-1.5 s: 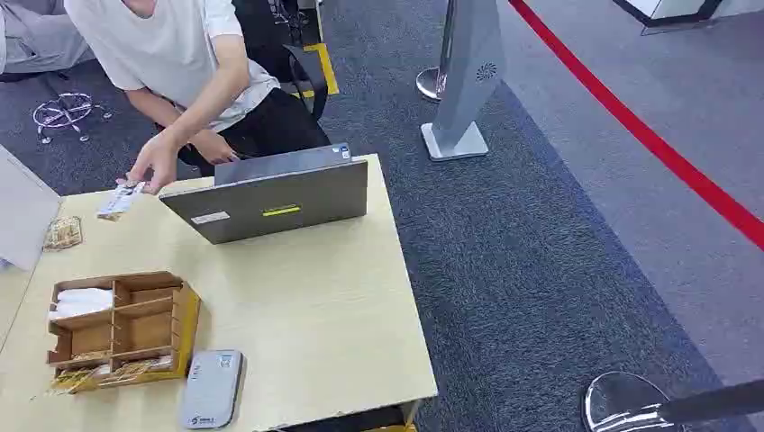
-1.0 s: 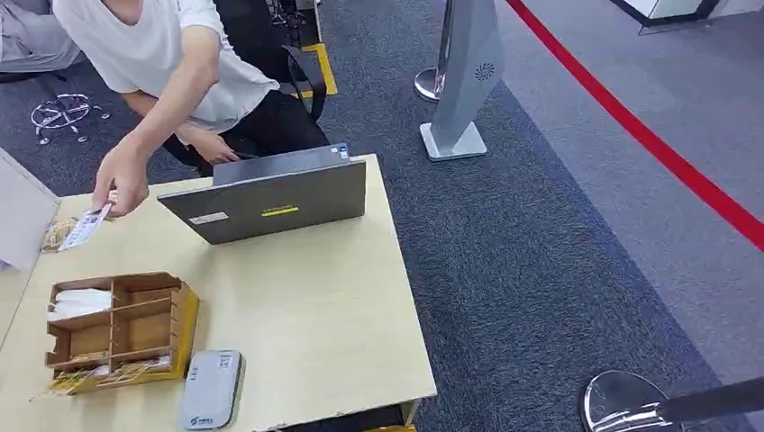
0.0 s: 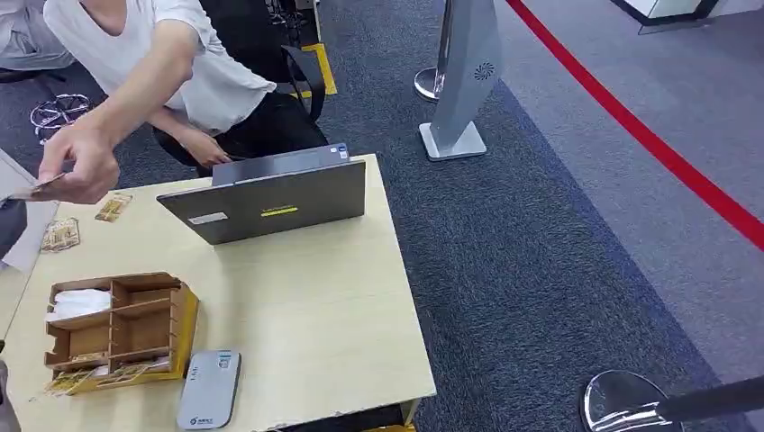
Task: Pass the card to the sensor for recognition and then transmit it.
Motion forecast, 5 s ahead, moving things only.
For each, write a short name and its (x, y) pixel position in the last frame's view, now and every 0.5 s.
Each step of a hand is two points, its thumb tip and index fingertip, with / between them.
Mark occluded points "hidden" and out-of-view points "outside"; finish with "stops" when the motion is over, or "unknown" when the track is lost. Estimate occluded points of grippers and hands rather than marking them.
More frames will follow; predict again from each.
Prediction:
white printed card: (36, 189) (66, 163) (95, 137) (90, 126) (108, 175) (158, 303) (166, 349) (178, 376) (192, 386) (194, 385) (144, 317)
black smartphone: (233, 161) (233, 161) (233, 161) (229, 161) (218, 158) (201, 151) (188, 157) stops
robot hand: (17, 203)/(2, 179) (64, 173)/(47, 144) (111, 143)/(91, 110) (94, 136)/(91, 113) (117, 180)/(111, 161) (172, 294)/(162, 281) (181, 337)/(173, 326) (194, 363)/(186, 351) (205, 377)/(198, 363) (206, 377)/(200, 362) (158, 306)/(148, 295)
human hand on the right: (44, 180)/(41, 195) (80, 160)/(82, 177) (116, 140)/(124, 159) (152, 134)/(162, 146) (239, 114)/(245, 127) (275, 141)/(295, 146) (282, 152)/(301, 156) (282, 153)/(298, 158) (282, 153)/(298, 159) (273, 154)/(290, 159) (165, 123)/(165, 142)
human hand on the left: (228, 156)/(222, 165) (228, 156)/(221, 165) (228, 156)/(221, 165) (227, 154)/(219, 164) (220, 146)/(210, 159) (209, 135)/(190, 151) (197, 140)/(175, 156) (186, 143)/(173, 155) (180, 150)/(166, 159) stops

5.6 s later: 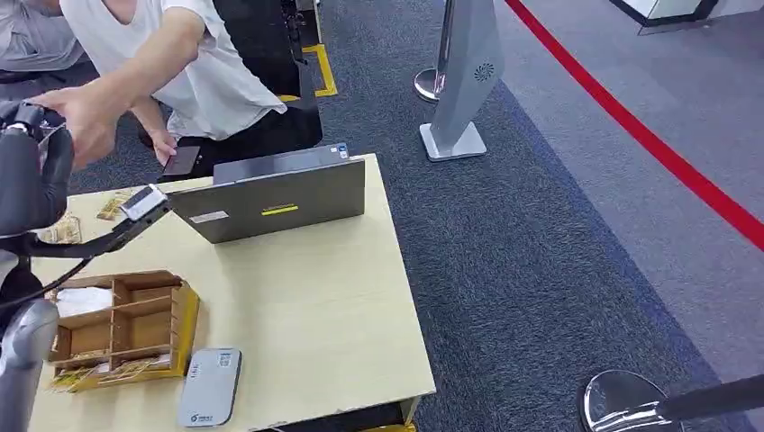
white printed card: (48, 141) (47, 117) hidden (162, 212) stops
robot hand: (60, 131)/(53, 117) (56, 119)/(48, 101) (93, 155)/(36, 50) (141, 287)/(137, 199) (157, 370)/(174, 285) (152, 395)/(158, 310) (146, 406)/(135, 321) (151, 403)/(125, 322) (152, 393)/(116, 317) (134, 402)/(92, 327) (135, 397)/(101, 321)
human hand on the right: (31, 101)/(48, 131) (56, 98)/(57, 121) (149, 179)/(158, 195) (132, 189)/(120, 201) (99, 216)/(82, 228) (67, 227)/(54, 240) (39, 206)/(29, 222) (42, 80)/(30, 99) (118, 0)/(107, 0) stops

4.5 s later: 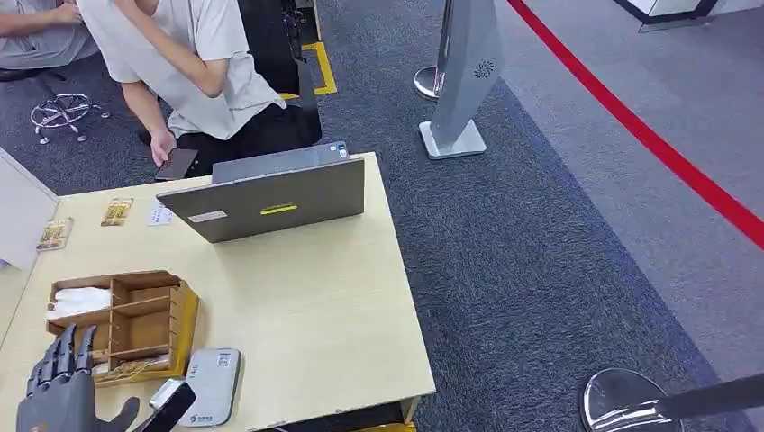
yellow card in clear sleeve: (124, 372) (124, 372) (124, 372) (124, 372) (124, 372) (124, 372) (124, 372) (125, 372) (129, 370) (93, 285) (57, 201)
robot hand: (134, 402)/(92, 327) (135, 397)/(101, 321) (136, 391)/(109, 316) (139, 389)/(117, 313) (138, 391)/(115, 314) (134, 392)/(111, 316) (136, 393)/(116, 322) (137, 385)/(122, 338) (134, 375)/(125, 353) (90, 294)/(81, 274) (46, 214)/(37, 195)
human hand on the right: (121, 0)/(109, 0) (120, 0)/(108, 0) (120, 0)/(108, 0) (116, 0)/(104, 0) (111, 0)/(99, 1) (108, 0)/(98, 3) (106, 0)/(98, 4) (106, 0)/(98, 3) (105, 0)/(97, 2) (95, 64)/(87, 81) (84, 127)/(77, 161)

